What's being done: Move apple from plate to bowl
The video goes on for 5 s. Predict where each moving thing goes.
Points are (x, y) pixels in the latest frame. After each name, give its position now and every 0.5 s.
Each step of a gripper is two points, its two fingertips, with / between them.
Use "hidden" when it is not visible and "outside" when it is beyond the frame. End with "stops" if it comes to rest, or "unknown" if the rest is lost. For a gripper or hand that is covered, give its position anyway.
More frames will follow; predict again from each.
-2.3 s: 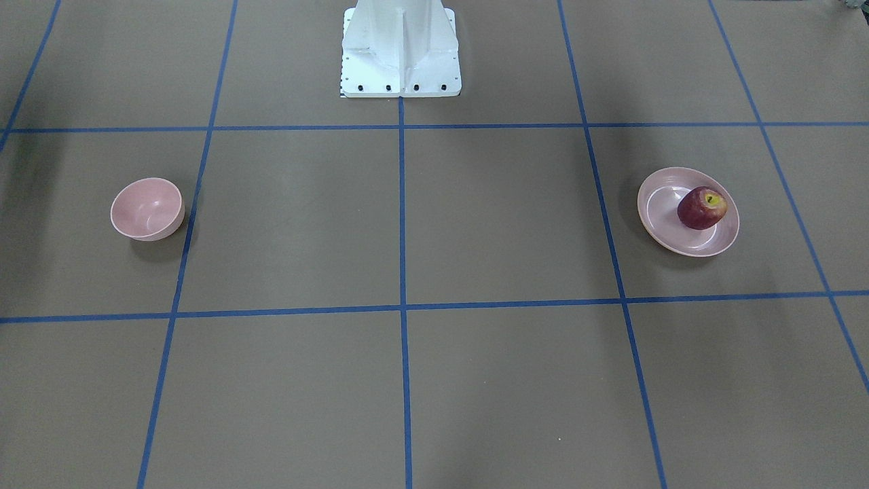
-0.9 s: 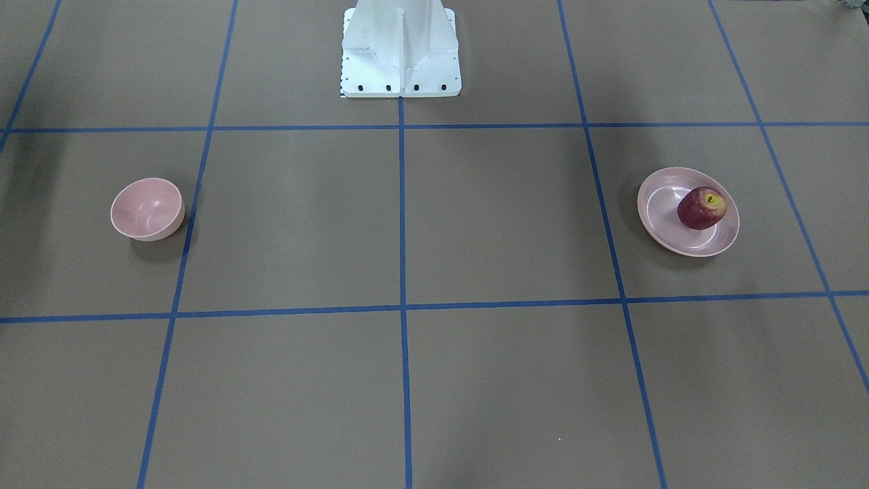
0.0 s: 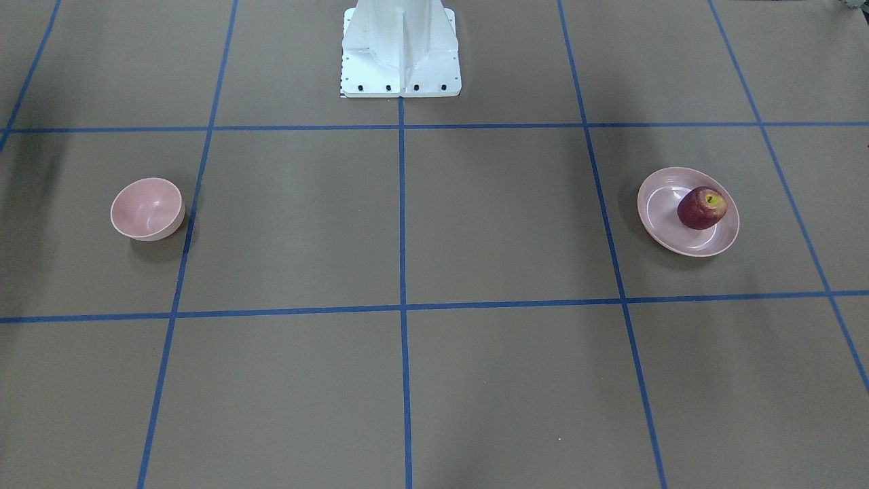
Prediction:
small pink bowl: (147, 209) (147, 209) (147, 209) (147, 209) (148, 206) (153, 203) (220, 220) (302, 243) (360, 258) (410, 271) (409, 274)
robot's left gripper: outside outside outside outside outside outside (868, 178)/(822, 171) (797, 196)/(751, 189) (791, 197)/(746, 191) (785, 200)/(740, 193) (767, 203)/(722, 197)
robot's right gripper: outside (3, 211)/outside (86, 206)/(41, 222) (125, 206)/(81, 221) (134, 212)/(105, 223) (130, 215)/(128, 216) (185, 228)/(183, 228) (295, 256)/(293, 256) (375, 269)/(372, 269) stops

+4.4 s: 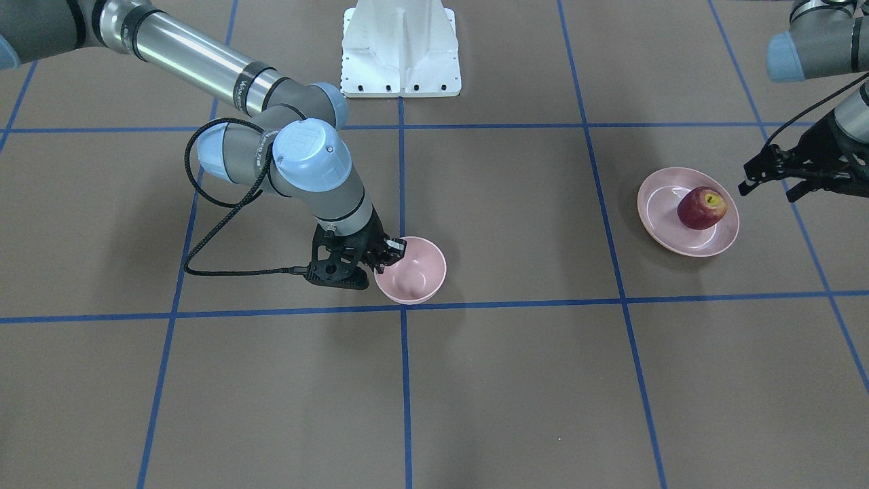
red apple: (702, 208) (702, 208) (702, 208) (702, 208) (702, 208) (702, 208) (674, 197) (591, 217) (488, 251) (401, 280) (401, 280)
robot's left gripper: (786, 199)/(741, 193) (770, 202)/(725, 197) (746, 203)/(701, 199) (734, 203)/(690, 199) (728, 209)/(684, 205) (723, 214)/(680, 210) (697, 205)/(660, 199) (585, 205)/(547, 202) (450, 245)/(406, 248) (418, 278)/(374, 281) (421, 276)/(379, 279)
robot's right gripper: (382, 269)/(380, 269) (379, 272)/(377, 272) (384, 272)/(376, 271) (387, 271)/(342, 267) (353, 265)/(305, 260) (343, 265)/(296, 260) (317, 265)/(270, 260) (184, 256)/(135, 257) (68, 243)/(15, 252) (50, 237)/outside (50, 236)/outside

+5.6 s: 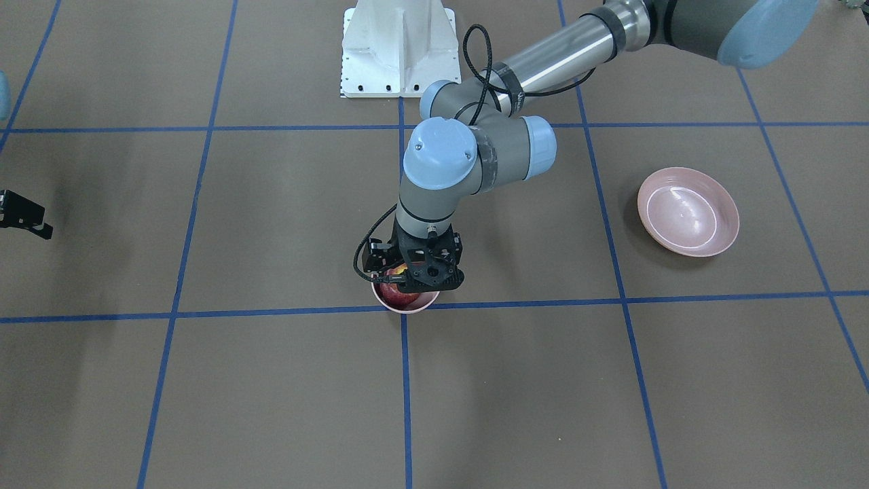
robot's left gripper: (433, 273)/(383, 276) (489, 248)/(440, 246) (673, 229)/(623, 219) (842, 222)/(789, 208) outside/(841, 205) outside outside outside outside outside outside
robot's right gripper: (50, 236)/outside (48, 236)/outside outside outside outside outside outside outside outside stops

